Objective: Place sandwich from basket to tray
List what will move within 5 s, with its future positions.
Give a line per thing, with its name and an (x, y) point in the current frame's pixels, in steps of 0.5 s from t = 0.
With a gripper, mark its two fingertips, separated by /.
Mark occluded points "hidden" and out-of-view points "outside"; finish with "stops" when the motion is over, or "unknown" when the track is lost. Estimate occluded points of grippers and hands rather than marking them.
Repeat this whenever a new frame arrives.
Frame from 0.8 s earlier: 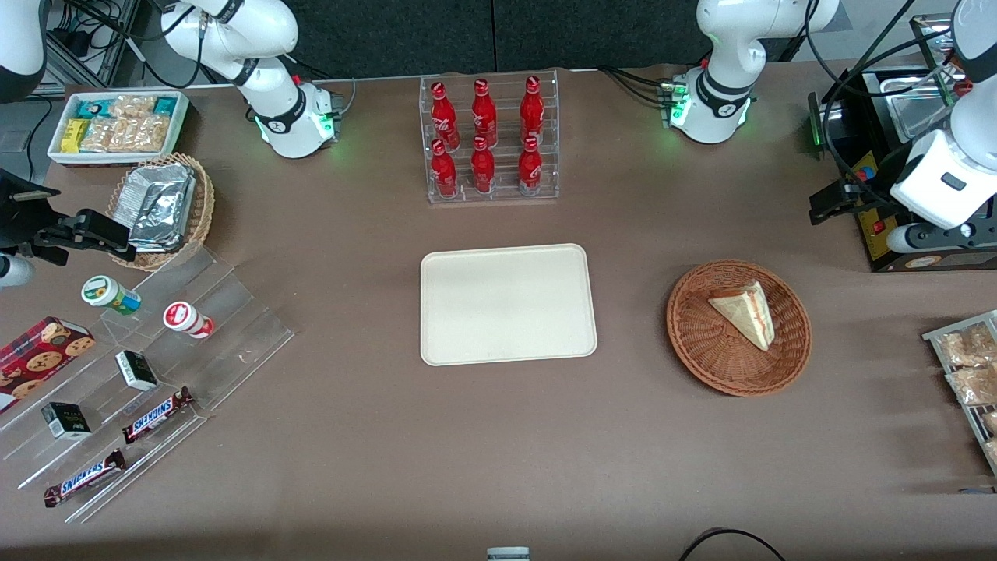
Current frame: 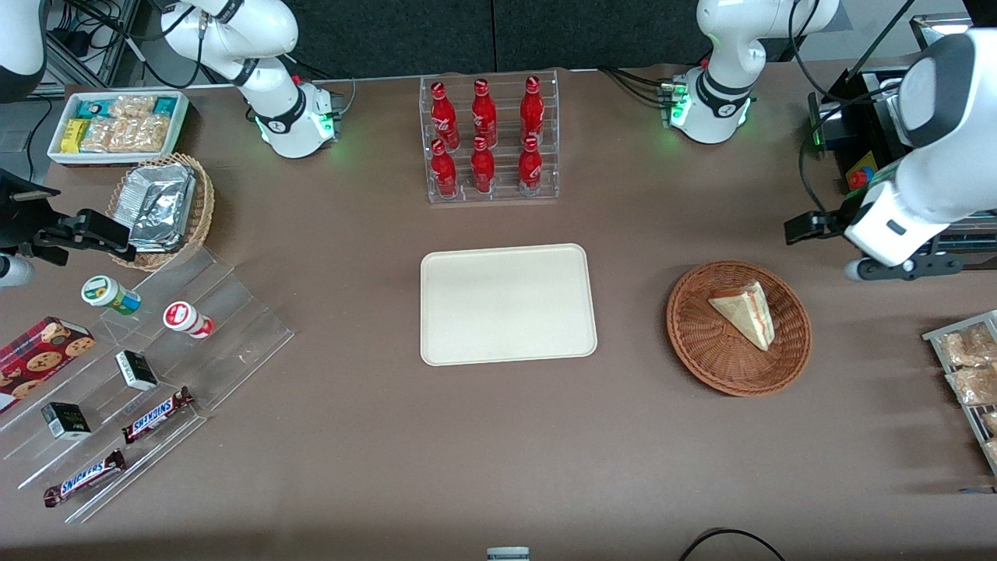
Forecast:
triangular sandwich: (748, 313) (748, 313) (748, 313) (748, 314) (748, 317) (748, 318) (749, 318) (755, 320) (706, 320) (628, 322) (580, 318)
gripper: (790, 240)/(845, 235) (769, 270)/(817, 259) (757, 292)/(798, 275) (747, 310)/(781, 288) (737, 311)/(768, 287) (739, 307)/(755, 295) (744, 304)/(750, 299) (754, 304)/(759, 300) (713, 304)/(719, 301) (621, 297)/(629, 295) (557, 287)/(564, 287)

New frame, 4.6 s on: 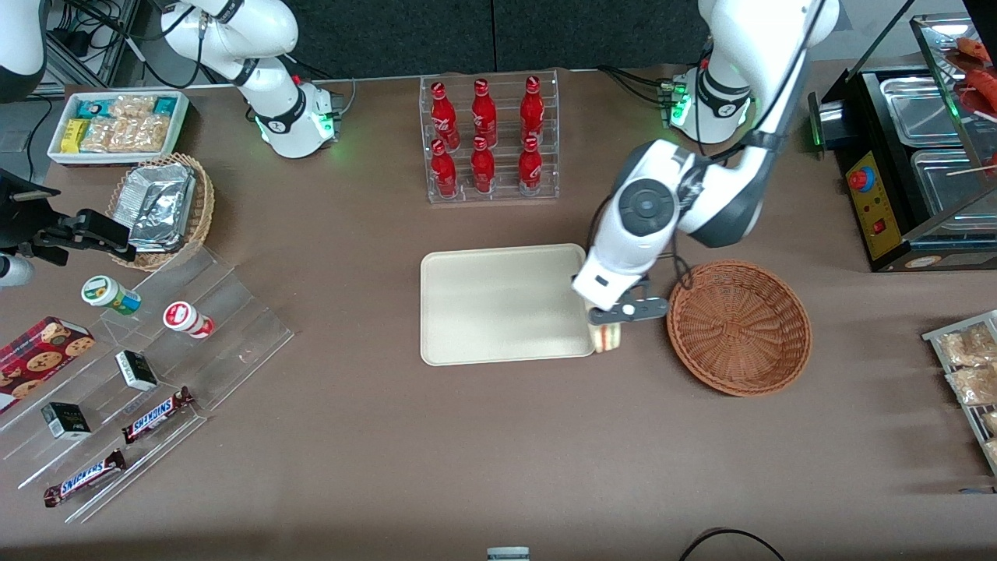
triangular sandwich: (604, 323) (569, 316) (534, 309) (508, 304) stops
gripper: (601, 295)/(608, 294) (542, 285)/(549, 284) (512, 282)/(519, 282) (504, 283)/(511, 283) (490, 285)/(524, 285) (493, 292)/(536, 290) (548, 314)/(594, 309) (624, 328)/(672, 324) (675, 322)/(725, 322) (733, 276)/(786, 282) (785, 235)/(842, 242)

